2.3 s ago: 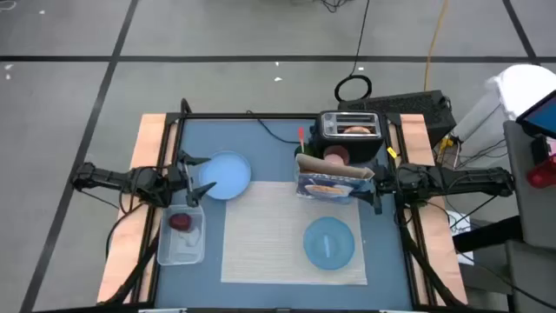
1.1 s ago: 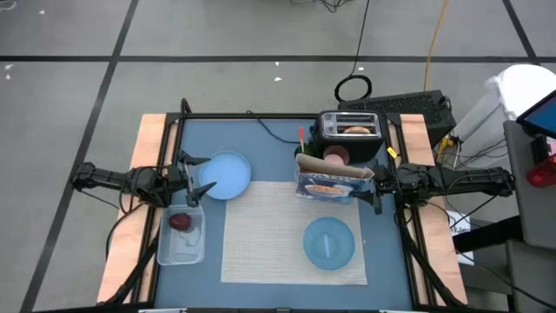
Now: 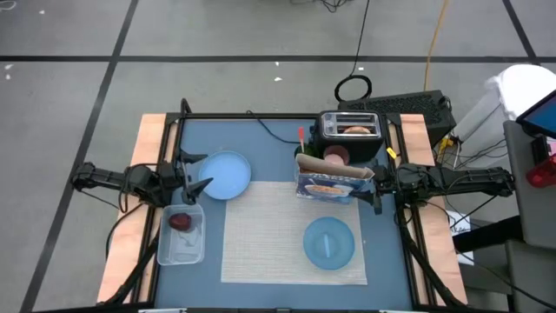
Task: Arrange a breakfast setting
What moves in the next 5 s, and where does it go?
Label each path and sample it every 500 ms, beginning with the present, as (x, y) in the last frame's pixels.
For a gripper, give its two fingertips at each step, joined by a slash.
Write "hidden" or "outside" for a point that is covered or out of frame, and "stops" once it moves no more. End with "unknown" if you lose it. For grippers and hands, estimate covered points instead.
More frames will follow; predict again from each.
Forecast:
blue cereal box: (331, 179) (331, 179) (331, 179) (331, 179) (331, 179) (332, 180) (332, 180) (329, 180) (316, 176) (305, 174) (298, 176)
robot's left gripper: (208, 156)/(213, 179) (200, 148)/(203, 168) (232, 154)/(238, 177) (273, 160)/(279, 183) (295, 165)/(298, 187) (311, 167)/(313, 189) (311, 174)/(312, 183) (311, 176)/(311, 179) (296, 171)/(296, 175) (280, 165)/(280, 169) (272, 169)/(272, 173)
robot's right gripper: (349, 194)/(349, 182) (349, 194)/(349, 182) (349, 194)/(349, 182) (349, 194)/(349, 182) (349, 194)/(349, 181) (349, 194)/(349, 181) (349, 194)/(349, 181) (349, 194)/(349, 181) (349, 194)/(349, 181) (342, 187)/(341, 174) (328, 177)/(329, 165)

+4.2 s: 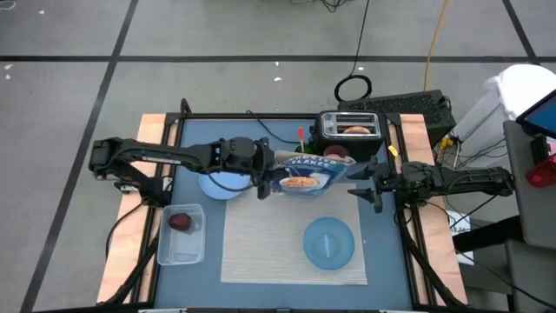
blue cereal box: (308, 173) (302, 175) (295, 177) (290, 178) (290, 180) (289, 180) (289, 179) (289, 176) (293, 170) (299, 162) (300, 160)
robot's left gripper: (289, 169)/(289, 173) (275, 165)/(276, 169) (272, 171)/(272, 175) (272, 172)/(272, 176) (272, 172)/(272, 176) (272, 172)/(272, 176) (273, 169)/(273, 176) (271, 164)/(271, 179) (247, 158)/(246, 173) (219, 166)/(218, 179) (237, 173)/(235, 186)
robot's right gripper: (347, 191)/(347, 178) (335, 181)/(335, 168) (324, 178)/(324, 165) (313, 183)/(313, 171) (302, 182)/(301, 175) (301, 178)/(301, 178) (302, 177)/(302, 177) (304, 175)/(304, 175) (309, 167)/(309, 167) (317, 162)/(317, 162) (318, 161)/(318, 161)

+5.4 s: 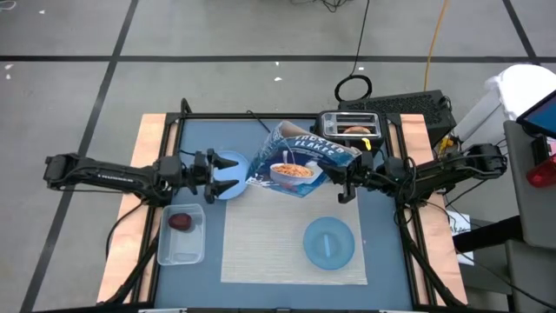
robot's left gripper: (239, 164)/(239, 182) (250, 169)/(250, 188) (270, 171)/(271, 192) (278, 165)/(279, 189) (277, 161)/(277, 186) (277, 161)/(277, 186) (277, 164)/(277, 182) (277, 164)/(277, 182) (277, 164)/(277, 182) (272, 162)/(271, 180) (266, 170)/(263, 189)
robot's right gripper: (318, 161)/(318, 161) (319, 160)/(319, 160) (319, 160)/(319, 160) (321, 159)/(321, 159) (320, 159)/(320, 159) (320, 160)/(320, 160) (319, 160)/(319, 160) (319, 161)/(319, 160) (319, 168)/(318, 155) (320, 173)/(320, 155) (329, 175)/(328, 157)

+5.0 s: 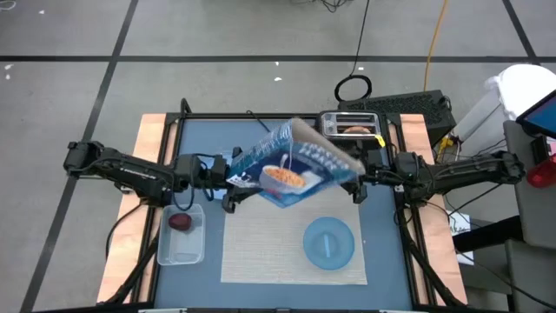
blue cereal box: (295, 163) (293, 186) (291, 204) (288, 210) (282, 214) (282, 214) (283, 215) (288, 217) stops
robot's left gripper: (266, 170)/(263, 189) (262, 187)/(257, 205) (261, 202)/(255, 219) (260, 206)/(255, 223) (256, 205)/(252, 222) (254, 205)/(249, 222) (255, 204)/(250, 222) (256, 206)/(252, 223) stops

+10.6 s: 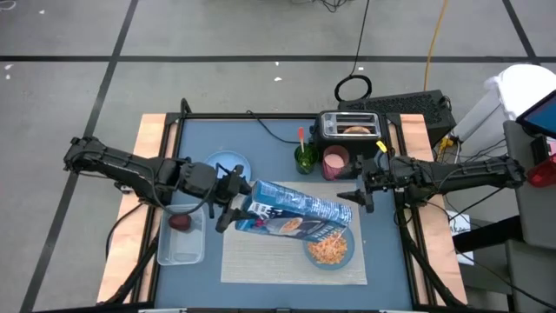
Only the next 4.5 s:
robot's right gripper: (337, 196)/(336, 180) (342, 211)/(337, 197) (343, 219)/(336, 204) (332, 216)/(327, 201) (325, 209)/(323, 205) (326, 202)/(326, 201) (321, 200)/(321, 200) (313, 200)/(313, 200) stops

